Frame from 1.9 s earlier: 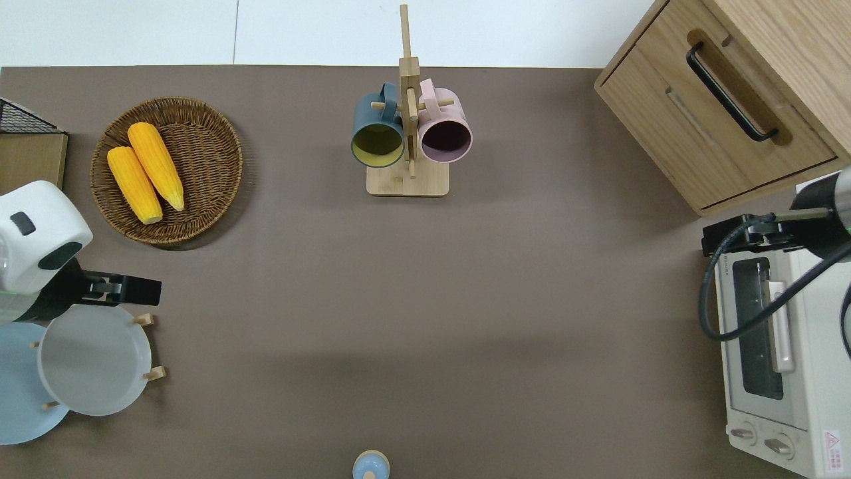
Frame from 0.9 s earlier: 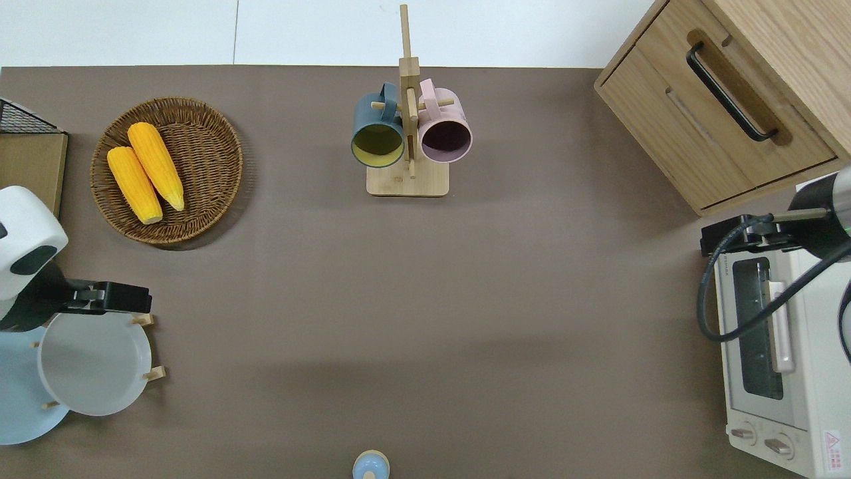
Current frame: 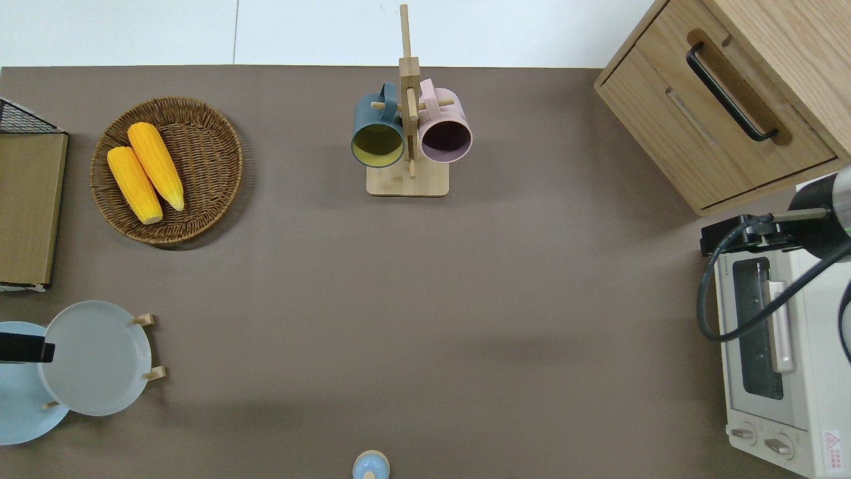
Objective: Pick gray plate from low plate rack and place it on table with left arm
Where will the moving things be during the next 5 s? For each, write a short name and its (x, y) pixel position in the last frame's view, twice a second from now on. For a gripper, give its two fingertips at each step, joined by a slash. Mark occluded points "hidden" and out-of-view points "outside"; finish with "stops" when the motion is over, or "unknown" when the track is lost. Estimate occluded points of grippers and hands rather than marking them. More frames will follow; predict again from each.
gray plate: (96, 358) (96, 358) (96, 358) (96, 358) (96, 358) (96, 357) (97, 357) (95, 358) (85, 361) (64, 376) (77, 391)
robot's left gripper: (52, 359)/outside (84, 359)/(16, 362) (72, 365)/(5, 367) (82, 364)/(18, 366) (92, 362)/(31, 365) (95, 364)/(35, 367) (82, 365)/(62, 366) (73, 364)/(67, 365) (50, 369)/(43, 369) (2, 394)/outside (48, 397)/(41, 398)

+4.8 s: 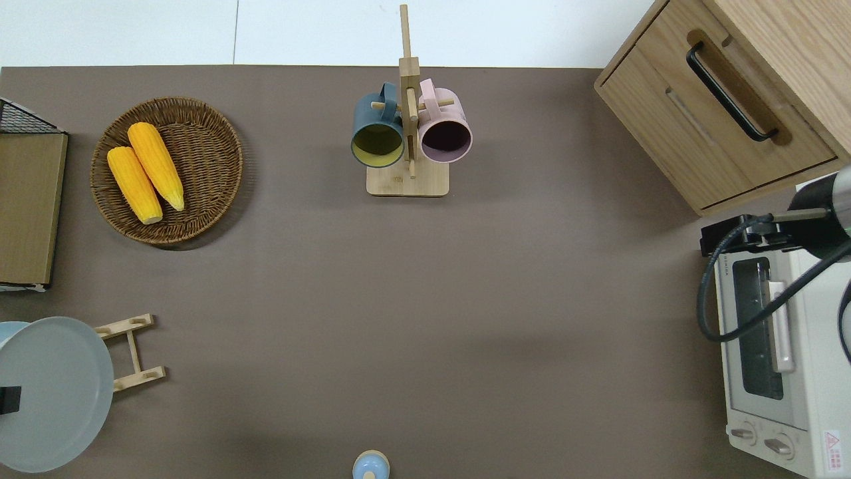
gray plate: (45, 395) (125, 385) (185, 375) (205, 361) (230, 359) (248, 361) (260, 360) (266, 352) stops
robot's left gripper: (23, 400)/(15, 400) (94, 390)/(88, 390) (160, 375)/(156, 376) (179, 358)/(175, 358) (202, 358)/(199, 358) (228, 365)/(225, 364) (236, 363)/(219, 361) (246, 346)/(210, 338) (237, 326)/(190, 317) (210, 309)/(150, 303) (164, 313)/(95, 305)

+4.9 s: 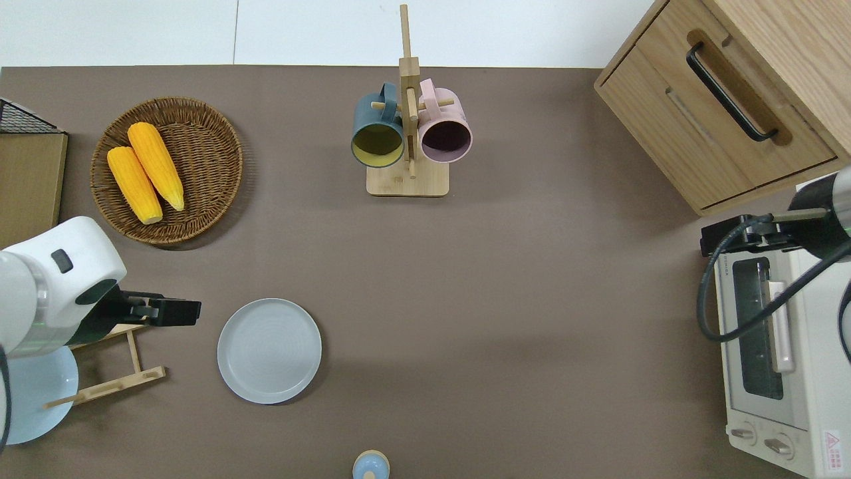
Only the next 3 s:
robot's left gripper: (170, 315)/(102, 306) (142, 315)/(69, 303) (150, 321)/(79, 307) (138, 319)/(65, 306) (139, 320)/(66, 306) (124, 321)/(55, 307) (137, 319)/(65, 308)

